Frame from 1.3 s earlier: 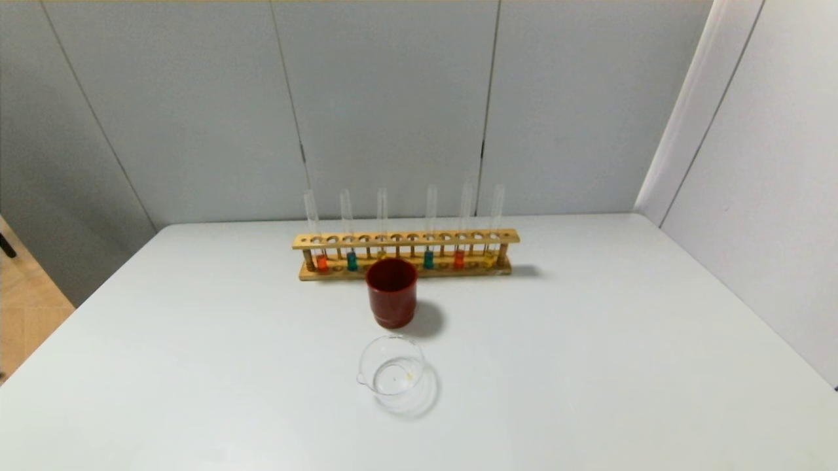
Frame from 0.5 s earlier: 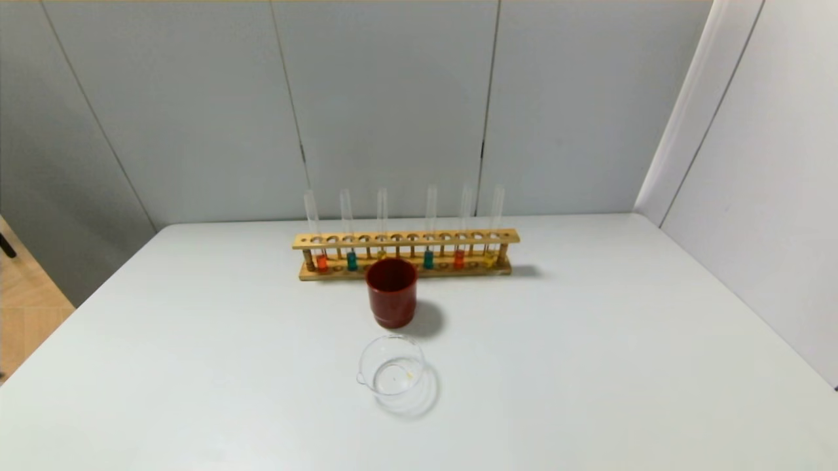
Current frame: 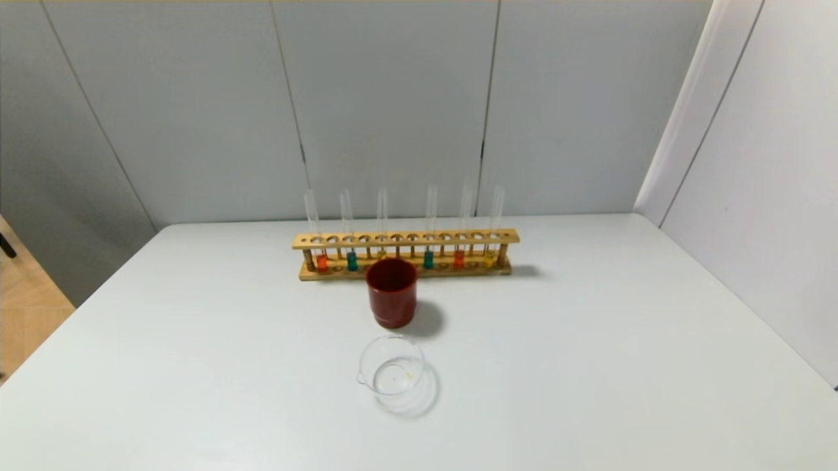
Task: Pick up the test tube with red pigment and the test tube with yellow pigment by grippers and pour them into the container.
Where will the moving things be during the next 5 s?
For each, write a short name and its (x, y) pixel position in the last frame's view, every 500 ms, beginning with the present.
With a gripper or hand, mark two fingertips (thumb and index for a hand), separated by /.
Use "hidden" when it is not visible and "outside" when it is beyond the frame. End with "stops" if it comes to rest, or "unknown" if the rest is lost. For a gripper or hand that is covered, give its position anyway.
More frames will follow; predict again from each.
right gripper: outside outside outside outside (574, 123)/(576, 120) (531, 176)/(532, 173) (505, 200)/(508, 197) (489, 213)/(492, 211) (481, 220)/(483, 217) (478, 216)/(480, 213) (477, 216)/(477, 212)

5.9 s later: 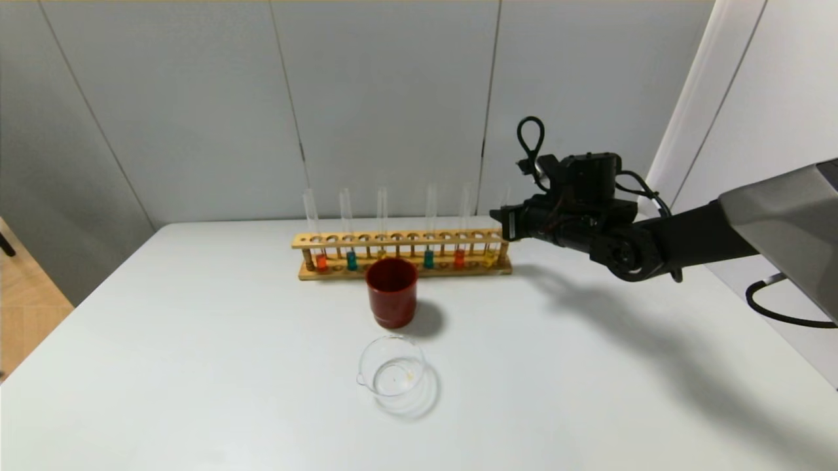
test tube with yellow pigment: (496, 226) (495, 225) (496, 216) (498, 193) (509, 169) (522, 145) (541, 125) (558, 133) (566, 164) (561, 210) (540, 256)
right gripper: (490, 215)/(491, 212) (488, 213)/(490, 211) (488, 203)/(491, 200) (490, 180)/(492, 177) (500, 154)/(502, 152) (512, 128)/(514, 125) (531, 107)/(533, 104) (546, 115)/(549, 112) (551, 146)/(556, 140) (544, 193)/(556, 183) (522, 241)/(534, 229)

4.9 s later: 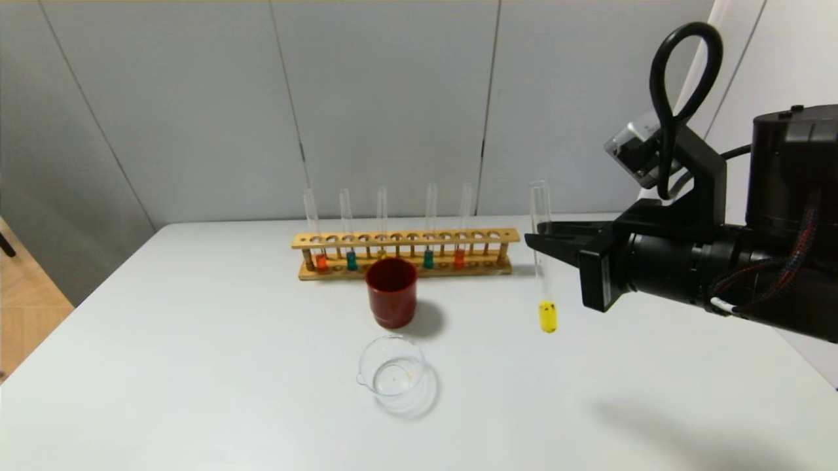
test tube with yellow pigment: (543, 256) (517, 261) (495, 274) (484, 286) (479, 296) (467, 301) (463, 310) (463, 322) (461, 322) (452, 312) (442, 315)
right gripper: (525, 241)/(537, 229) (499, 249)/(512, 235) (476, 265)/(490, 251) (464, 279)/(478, 265) (459, 293)/(472, 278) (447, 297)/(458, 284) (440, 309)/(451, 295) (439, 326)/(448, 309) (438, 327)/(444, 310) (431, 319)/(435, 302) (422, 322)/(425, 305)

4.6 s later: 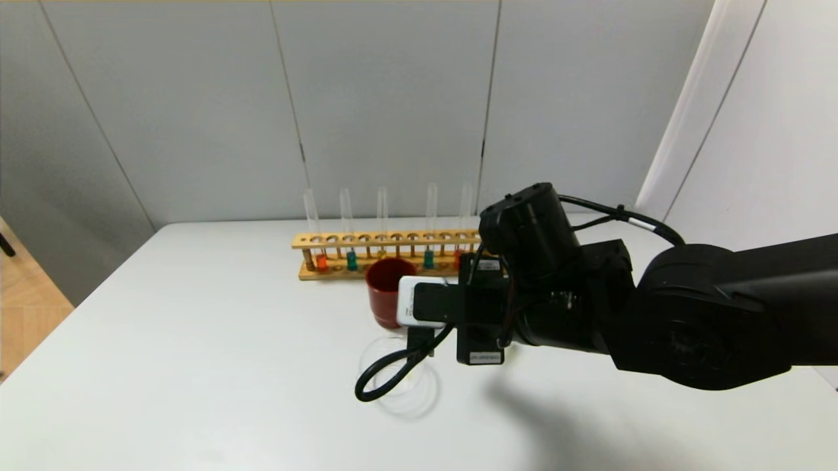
right gripper: (429, 317)/(433, 300) (420, 324)/(422, 307) (423, 321)/(423, 304) (425, 316)/(423, 300) (427, 313)/(423, 299) (427, 315)/(422, 301) (427, 318)/(422, 303) (432, 326)/(424, 311) stops

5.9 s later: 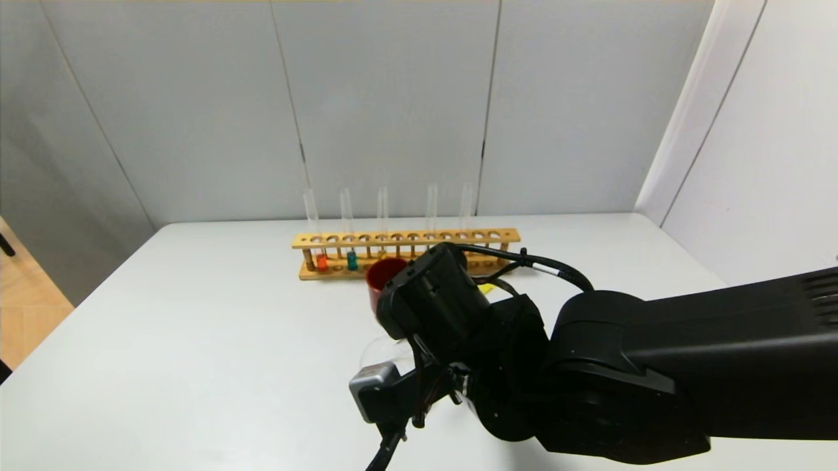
human hand on the left: outside (102, 0)/(160, 0) (31, 136)/(56, 145) outside outside outside outside outside outside outside outside

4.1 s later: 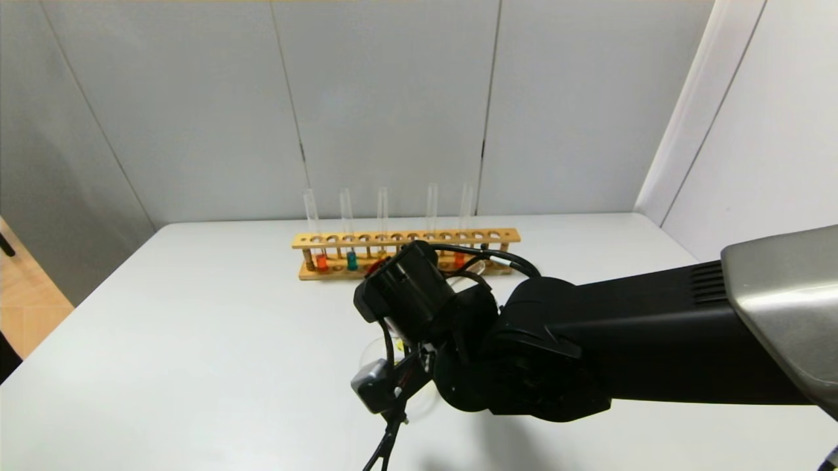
test tube with yellow pigment: (440, 305) (437, 311) (434, 318) (432, 322) (430, 324) (428, 325) (425, 317) (422, 303) (426, 292) (421, 297) (415, 304)
right gripper: (432, 323)/(419, 311) (429, 329)/(416, 317) (426, 335)/(413, 323) (424, 339)/(411, 328) (422, 341)/(409, 329) (420, 342)/(407, 331) (416, 333)/(404, 321) (411, 319)/(401, 306) (412, 306)/(404, 292) (406, 299)/(406, 287) (398, 293)/(409, 283)

